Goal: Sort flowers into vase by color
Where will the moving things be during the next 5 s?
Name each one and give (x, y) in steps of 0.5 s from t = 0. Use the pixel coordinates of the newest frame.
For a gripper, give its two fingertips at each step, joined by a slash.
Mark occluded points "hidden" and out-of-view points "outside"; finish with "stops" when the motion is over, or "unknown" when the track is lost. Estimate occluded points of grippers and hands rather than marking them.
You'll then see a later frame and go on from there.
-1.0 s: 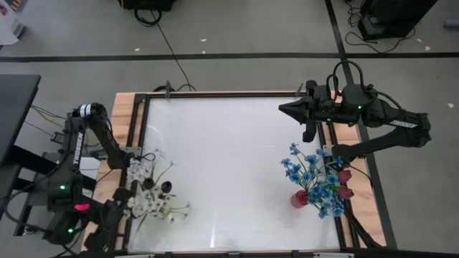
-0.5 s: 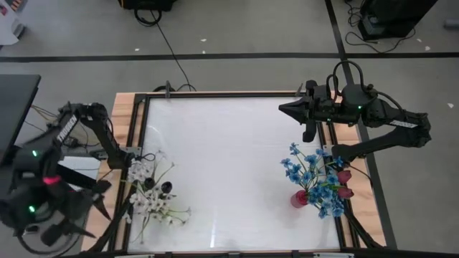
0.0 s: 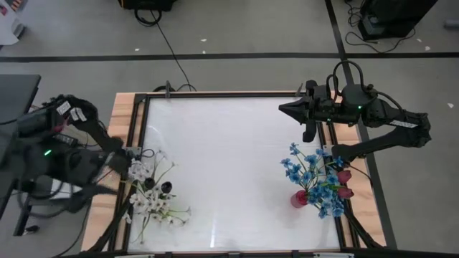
robot's left gripper: (134, 184)/(126, 197) (207, 121)/(204, 132) (214, 85)/(215, 93) (194, 84)/(194, 86) (179, 103)/(180, 103) (171, 117)/(171, 117) (179, 124)/(179, 124) (183, 128)/(183, 128) (186, 130)/(186, 130) (189, 134)/(189, 134) (182, 136)/(182, 136)
robot's right gripper: (280, 108)/(280, 107) (280, 108)/(280, 107) (280, 107)/(280, 106) (284, 87)/(284, 86) (304, 98)/(304, 97) (314, 114)/(314, 113) (302, 127)/(302, 126) (291, 135)/(291, 135) (287, 137)/(287, 136) (288, 134)/(288, 133) (287, 140)/(287, 139)

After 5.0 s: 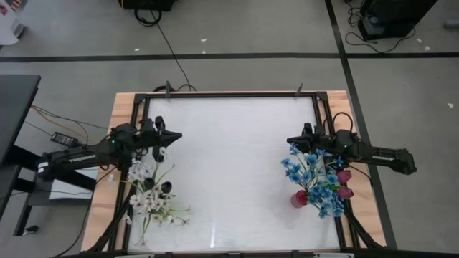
robot's left gripper: (182, 136)/(182, 136) (186, 145)/(186, 145) (183, 149)/(183, 149) stops

